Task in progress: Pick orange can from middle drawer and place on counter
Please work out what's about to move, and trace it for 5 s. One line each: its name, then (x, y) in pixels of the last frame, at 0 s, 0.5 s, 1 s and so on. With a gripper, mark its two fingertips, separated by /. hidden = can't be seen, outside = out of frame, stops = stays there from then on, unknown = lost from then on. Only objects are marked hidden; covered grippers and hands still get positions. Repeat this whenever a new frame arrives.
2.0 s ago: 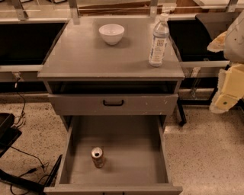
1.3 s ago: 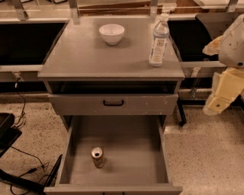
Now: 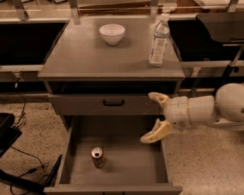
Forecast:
orange soda can: (98, 158) (98, 158) (98, 158) (98, 158) (98, 158) (98, 158) (98, 158) (98, 158) (98, 158) (97, 155) (98, 148)
white robot gripper with yellow fingers: (149, 95)/(141, 140) (145, 96)/(137, 140) (141, 99)/(133, 142) (128, 110)/(120, 149) (120, 118)/(113, 156) (114, 126)/(107, 162) (107, 131)/(101, 167) (99, 137)/(94, 167) (91, 145)/(90, 161) (89, 145)/(88, 158) (89, 139)/(88, 150)

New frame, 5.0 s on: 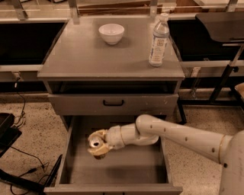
orange soda can: (98, 148) (99, 117) (97, 89) (96, 73) (93, 72) (89, 61) (89, 50) stops
white robot gripper with yellow fingers: (89, 139)/(88, 150) (87, 108)/(87, 119) (85, 76)/(86, 89) (83, 59)/(84, 72) (80, 59)/(81, 72) (78, 48)/(76, 59) (82, 36)/(77, 45) (82, 37)/(77, 44) (83, 37)/(77, 43) (84, 37)/(78, 45) (90, 33)/(77, 49)

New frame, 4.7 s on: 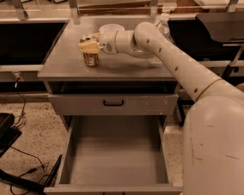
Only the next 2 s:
white robot gripper with yellow fingers: (85, 37)/(79, 46) (93, 31)/(76, 50) (103, 24)/(79, 50) (113, 19)/(85, 53) (125, 18)/(93, 63)

